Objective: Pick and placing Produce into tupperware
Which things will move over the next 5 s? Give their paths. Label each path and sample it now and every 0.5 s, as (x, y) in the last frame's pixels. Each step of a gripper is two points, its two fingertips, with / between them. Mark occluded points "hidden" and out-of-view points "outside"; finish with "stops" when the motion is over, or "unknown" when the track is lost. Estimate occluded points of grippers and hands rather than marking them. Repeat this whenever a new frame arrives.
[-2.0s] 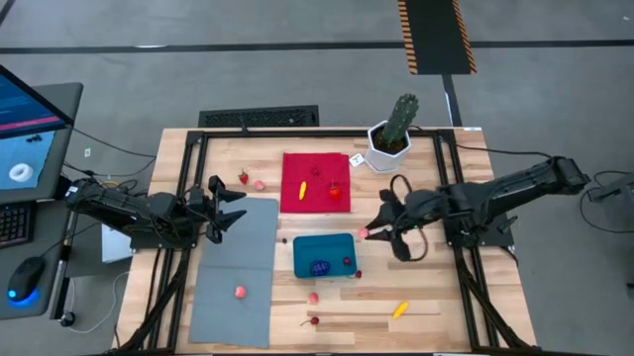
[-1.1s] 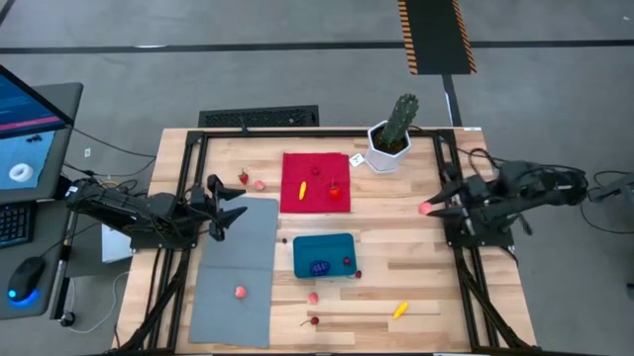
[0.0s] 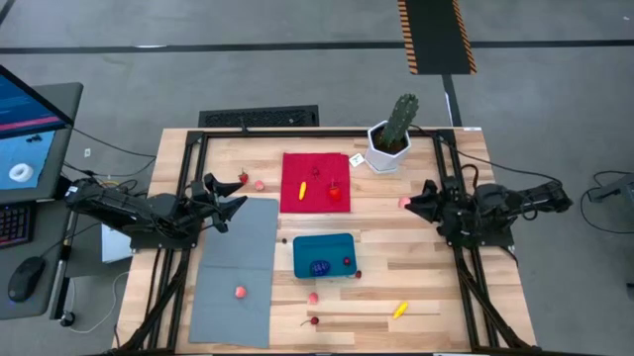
pink toy peach: (404, 203) (401, 202) (397, 201) (383, 212) (367, 225) (350, 239) (339, 246) (329, 250) (324, 247) stops
robot's right gripper: (405, 206)/(403, 202) (404, 201)/(403, 198) (397, 205)/(398, 198) (387, 202)/(389, 195) (372, 211)/(374, 203) (352, 243)/(352, 236) (338, 254)/(338, 246) (334, 253)/(335, 242) (332, 248)/(332, 235) (345, 238)/(343, 224) (373, 244)/(368, 229)

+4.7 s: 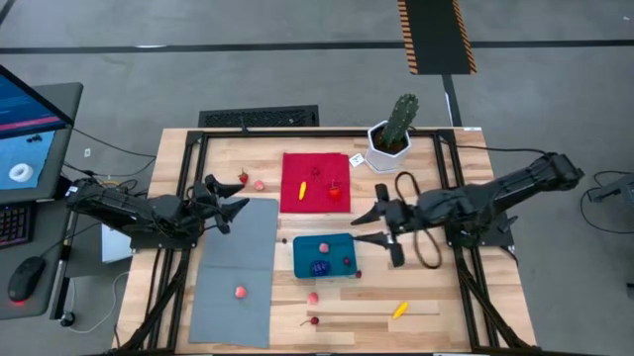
robot's left gripper: (245, 186)/(249, 198) (249, 200)/(248, 213) stops
robot's right gripper: (356, 239)/(353, 225) (378, 253)/(372, 238) (383, 253)/(379, 238) (405, 235)/(401, 221) (392, 253)/(390, 241) (378, 264)/(378, 253) (368, 277)/(367, 266) (360, 281)/(359, 266) (357, 284)/(356, 269) (357, 284)/(356, 269) (358, 282)/(357, 275)

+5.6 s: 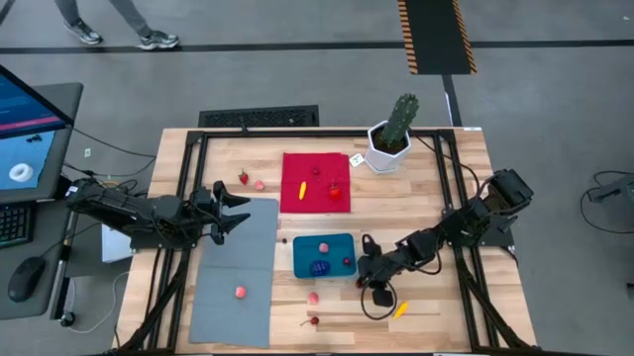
dark red toy cherry: (359, 283) (354, 265) (349, 247) (344, 237) (340, 238) (336, 242) stops
robot's right gripper: (359, 288)/(359, 283) (363, 294)/(361, 289) (356, 264)/(355, 259) (345, 227)/(345, 224) (343, 238)/(342, 233) (334, 243)/(333, 236) (328, 250)/(327, 236) (341, 242)/(338, 228) (370, 233)/(366, 221) (400, 238)/(395, 229) (405, 241)/(401, 233)

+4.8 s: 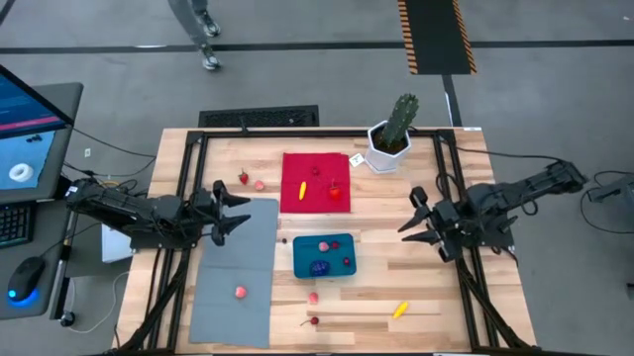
robot's left gripper: (251, 201)/(251, 216) (250, 204)/(249, 220) (250, 194)/(251, 209) (241, 172)/(247, 177) (242, 177)/(248, 180) (242, 176)/(253, 179) (253, 174)/(266, 179) (255, 180)/(267, 185) stops
robot's right gripper: (403, 240)/(399, 232) (403, 227)/(400, 219) (396, 211)/(395, 204) stops

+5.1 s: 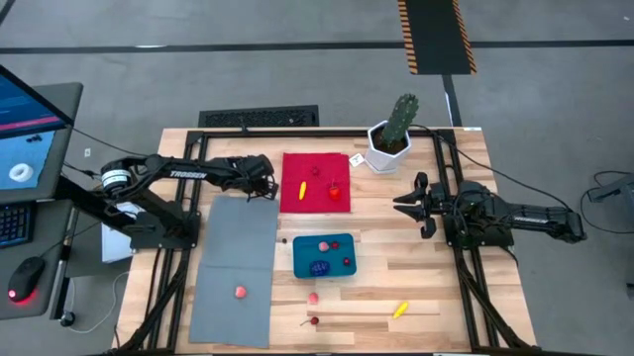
pink toy peach: hidden hidden hidden (289, 207) (283, 205) (280, 206) (282, 201) (284, 189) (285, 202) (291, 230) (299, 239)
robot's left gripper: (257, 185)/(263, 187) (259, 183)/(264, 186) (268, 182)/(272, 186) (287, 200)/(289, 206) (282, 207)/(282, 211) (279, 211)/(279, 211) (282, 204)/(283, 211) (277, 175)/(280, 181) (286, 199)/(287, 204) (285, 229)/(286, 233) (302, 248)/(303, 253)

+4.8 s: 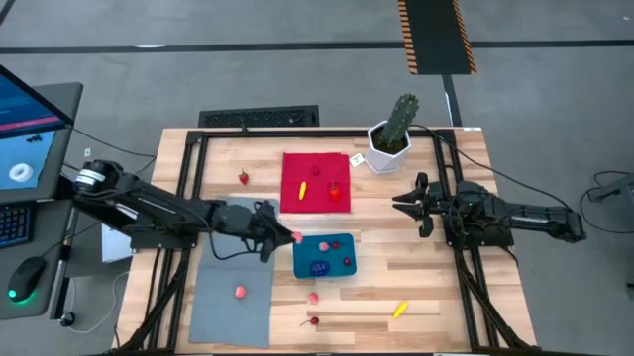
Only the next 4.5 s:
pink toy peach: (296, 237) (302, 241) (308, 245) stops
robot's left gripper: (295, 235)/(296, 240) (311, 253)/(312, 259) (316, 244)/(316, 258) (324, 239)/(323, 255) (281, 227)/(278, 244) (263, 216)/(261, 233) stops
robot's right gripper: (393, 206)/(393, 199) (393, 206)/(392, 200) (393, 206)/(392, 200) (394, 213)/(393, 206) (398, 221)/(396, 214) (387, 236)/(384, 228) (384, 251)/(382, 244) (392, 295)/(389, 284) (408, 308)/(403, 293) (407, 312)/(403, 299)

